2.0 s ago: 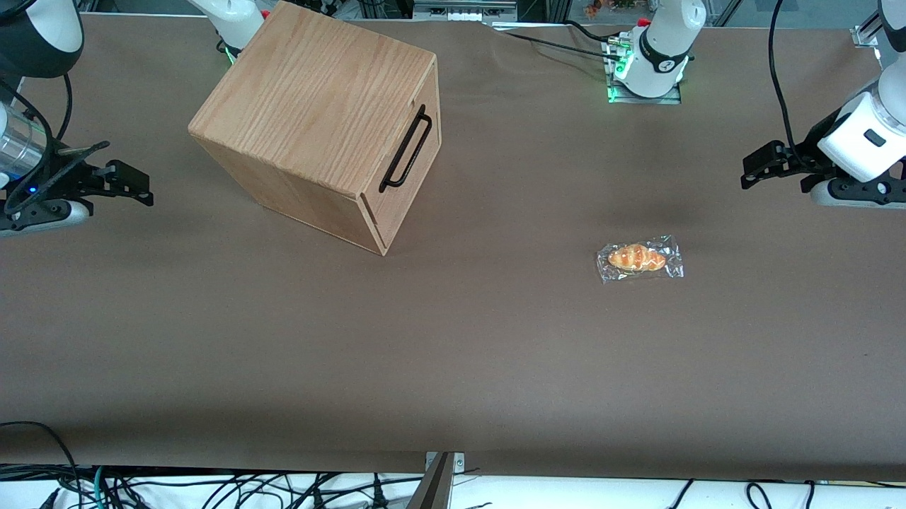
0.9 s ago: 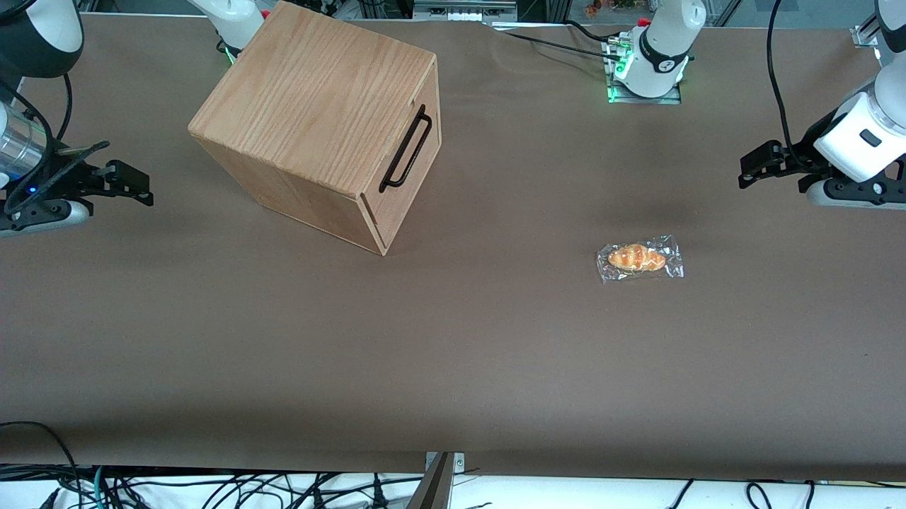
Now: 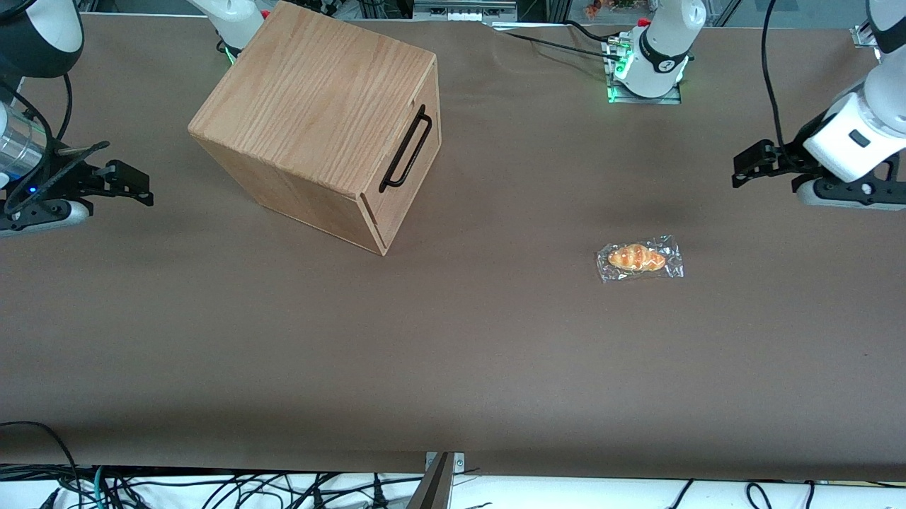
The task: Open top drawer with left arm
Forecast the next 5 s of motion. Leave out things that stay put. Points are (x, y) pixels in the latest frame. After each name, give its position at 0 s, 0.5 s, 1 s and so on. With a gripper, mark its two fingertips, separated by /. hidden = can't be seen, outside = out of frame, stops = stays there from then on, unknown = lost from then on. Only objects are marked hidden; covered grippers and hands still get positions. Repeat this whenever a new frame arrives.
wooden top drawer with black handle: (348, 127) (348, 127) (348, 127) (348, 127) (348, 127) (348, 127) (349, 127) (357, 132) (375, 140) (395, 148) (401, 151)
gripper: (735, 182)/(791, 185) (620, 174)/(669, 185) (494, 168)/(536, 185) (423, 152)/(464, 170) (409, 151)/(448, 167) (406, 153)/(444, 168) (406, 163)/(445, 179) (411, 169)/(450, 187) (429, 189)/(467, 207) (445, 200)/(482, 218) (451, 201)/(488, 221)

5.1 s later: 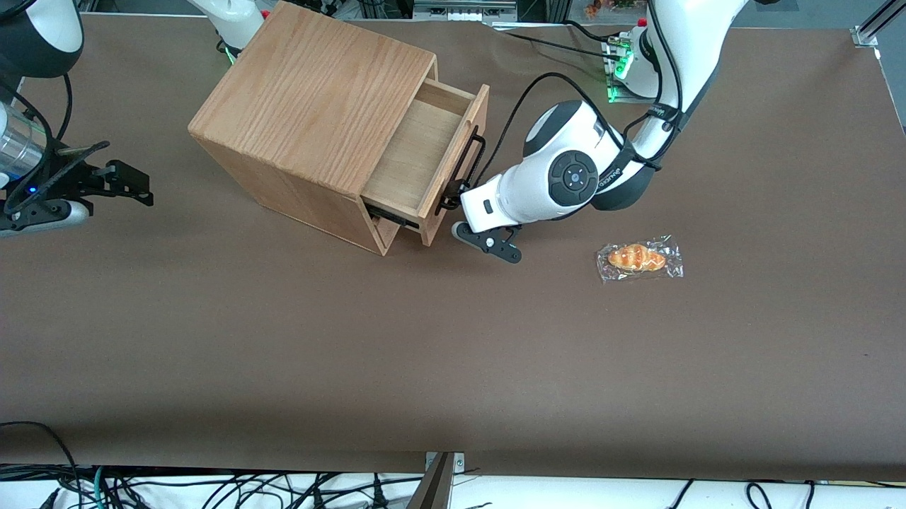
gripper: (451, 201)/(488, 221) (453, 201)/(489, 222) (453, 202)/(490, 222) (455, 201)/(491, 223) (458, 199)/(494, 220) (471, 206)/(509, 227) (555, 222)/(595, 238) (638, 245)/(682, 254) (712, 242)/(761, 251) (763, 191)/(821, 196) (765, 168)/(824, 174)

